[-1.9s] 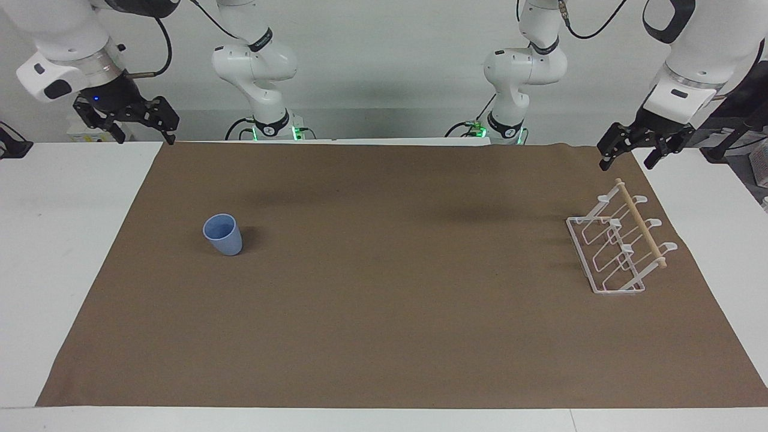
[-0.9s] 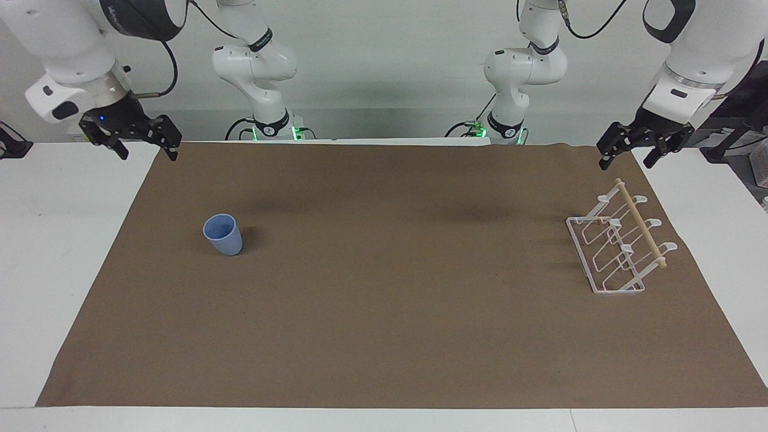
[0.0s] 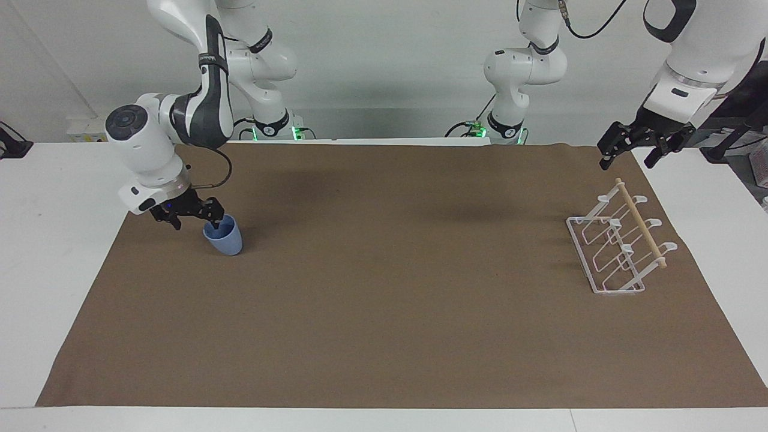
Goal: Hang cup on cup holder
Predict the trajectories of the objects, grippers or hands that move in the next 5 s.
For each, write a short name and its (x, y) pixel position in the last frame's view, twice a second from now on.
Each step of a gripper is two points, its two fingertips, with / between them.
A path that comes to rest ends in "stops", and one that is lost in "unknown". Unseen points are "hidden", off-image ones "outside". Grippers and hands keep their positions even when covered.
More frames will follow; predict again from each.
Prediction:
blue plastic cup: (223, 234) (223, 234) (243, 226) (277, 211) (348, 185) (402, 178) (413, 176) stops
robot's left gripper: (606, 166)/(647, 164) (606, 166)/(647, 164) (606, 166)/(647, 164) (606, 166)/(648, 164) (601, 165)/(641, 164) (574, 165)/(606, 165) (523, 169)/(544, 156) (483, 181)/(486, 157) (442, 190)/(435, 162) (425, 192)/(419, 164) (425, 195)/(417, 168)
robot's right gripper: (181, 227)/(217, 226) (197, 237)/(223, 235) (216, 238)/(218, 238) (262, 215)/(264, 214) (339, 192)/(340, 191) (399, 182)/(400, 182) stops

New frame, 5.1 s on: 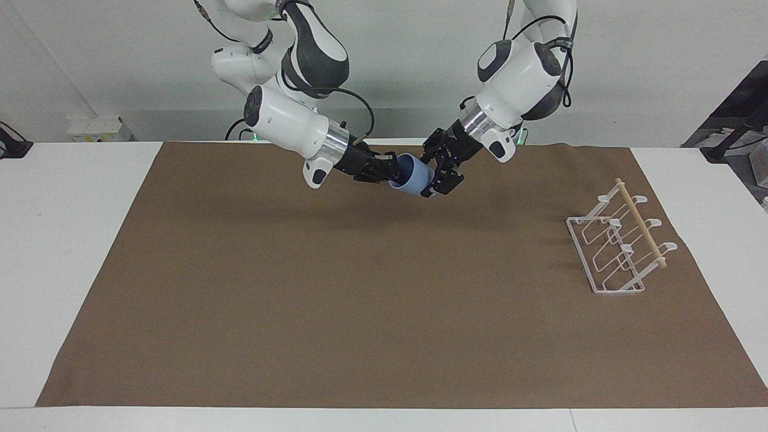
blue plastic cup: (415, 175) (415, 175) (415, 176) (449, 187) (527, 202) (605, 206) (654, 219) (660, 238) (654, 247) stops
robot's left gripper: (424, 194)/(417, 169) (424, 194)/(417, 172) (425, 195)/(418, 172) (457, 202)/(451, 179) (537, 216)/(529, 193) (626, 217)/(618, 194) (673, 232)/(674, 205) (663, 252)/(671, 225) (652, 261)/(662, 235) stops
robot's right gripper: (402, 182)/(403, 181) (402, 182)/(403, 182) (389, 184)/(410, 176) (334, 185)/(364, 174) (253, 194)/(289, 191) (160, 163)/(204, 165) (132, 151)/(178, 153) (138, 152)/(184, 153) stops

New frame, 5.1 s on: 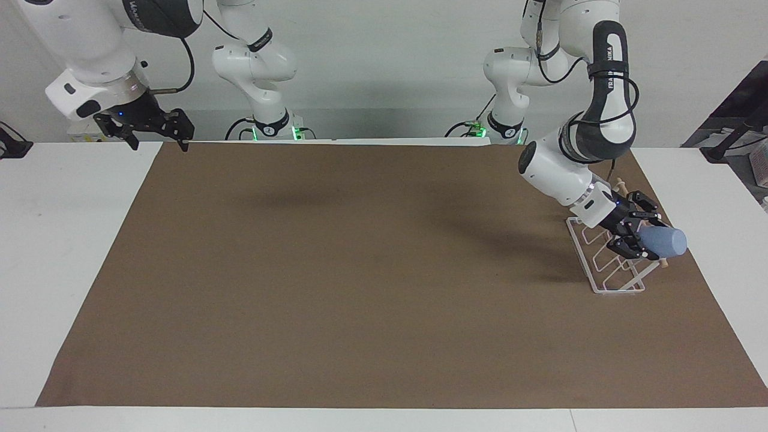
blue plastic cup: (656, 241) (659, 234) (651, 241) (636, 251) (613, 261) stops
robot's left gripper: (658, 256)/(667, 229) (660, 249)/(668, 221) (651, 256)/(660, 229) (645, 261)/(653, 235) (644, 261)/(653, 228) (648, 241)/(657, 206) (616, 228)/(638, 199) (594, 206)/(632, 196) (612, 192)/(654, 188) stops

